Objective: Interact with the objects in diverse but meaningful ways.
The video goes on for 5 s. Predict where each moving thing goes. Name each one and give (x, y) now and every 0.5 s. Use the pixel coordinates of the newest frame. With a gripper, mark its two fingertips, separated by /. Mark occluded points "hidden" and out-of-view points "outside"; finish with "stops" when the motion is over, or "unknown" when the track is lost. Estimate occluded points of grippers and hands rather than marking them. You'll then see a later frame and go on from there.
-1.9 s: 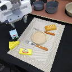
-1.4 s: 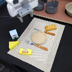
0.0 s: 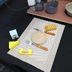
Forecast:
gripper: (35, 8)/(37, 3) (36, 8)/(37, 3) (37, 7)/(37, 2) (37, 7)/(37, 2) (38, 7)/(38, 1) (38, 7)/(38, 2) (37, 8)/(37, 3) (37, 9)/(37, 4) (37, 9)/(37, 4) (37, 10)/(36, 5) (36, 10)/(36, 5)

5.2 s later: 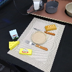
small gray frying pan: (38, 6) (38, 6) (37, 5) (36, 4) (36, 4) (35, 9) (34, 12) (32, 15) (30, 17) (29, 18) (28, 19)
gripper: (36, 10)/(36, 5) (36, 8)/(36, 7) (36, 8)/(36, 8) (37, 7)/(37, 6) (37, 7)/(37, 7) (35, 11)/(35, 11) (32, 15)/(32, 15) (30, 18)/(30, 18) (29, 20)/(29, 20) (27, 21)/(27, 21) (25, 22)/(25, 21)

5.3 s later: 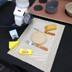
small gray frying pan: (27, 19) (25, 21) (25, 21) stops
gripper: (24, 22)/(24, 22) (23, 24)/(24, 22) (22, 25)/(25, 20) (24, 21)/(29, 16) (30, 23)/(34, 17) (35, 26)/(39, 20) (39, 30)/(43, 24) (41, 32)/(45, 25) (43, 31)/(44, 24) (45, 30)/(45, 23) (48, 29)/(48, 22)

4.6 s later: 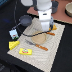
toy bread loaf: (51, 28) (51, 28) (51, 28) (51, 28) (51, 28) (51, 27) (51, 27) (51, 26) (53, 21) (54, 15) (54, 13)
gripper: (46, 30)/(46, 23) (49, 29)/(48, 22) (49, 29)/(48, 22) (48, 29)/(48, 22) (49, 29)/(49, 22) (51, 29)/(51, 23) (51, 29)/(52, 24) (51, 28)/(52, 24) (56, 24)/(56, 19) (59, 15)/(59, 11) (56, 13)/(56, 9)

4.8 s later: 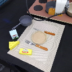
toy bread loaf: (56, 12) (50, 14) (45, 16) (40, 17) (36, 18) (33, 20) (31, 24) (29, 27) (28, 29) (27, 31) (26, 33)
gripper: (58, 13)/(58, 9) (52, 13)/(53, 10) (46, 16)/(48, 12) (40, 17)/(44, 14) (36, 18)/(40, 15) (32, 19)/(37, 17) (29, 23)/(35, 21) (27, 26)/(32, 24) (26, 28)/(32, 26) (25, 29)/(30, 27) (24, 31)/(29, 29)

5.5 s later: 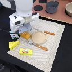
gripper: (23, 32)/(29, 30) (22, 33)/(30, 29) (26, 26)/(35, 23) (32, 18)/(41, 13) (38, 11)/(45, 7) (41, 6)/(47, 2) (44, 3)/outside (44, 1)/outside (44, 1)/outside (44, 1)/outside (45, 2)/outside

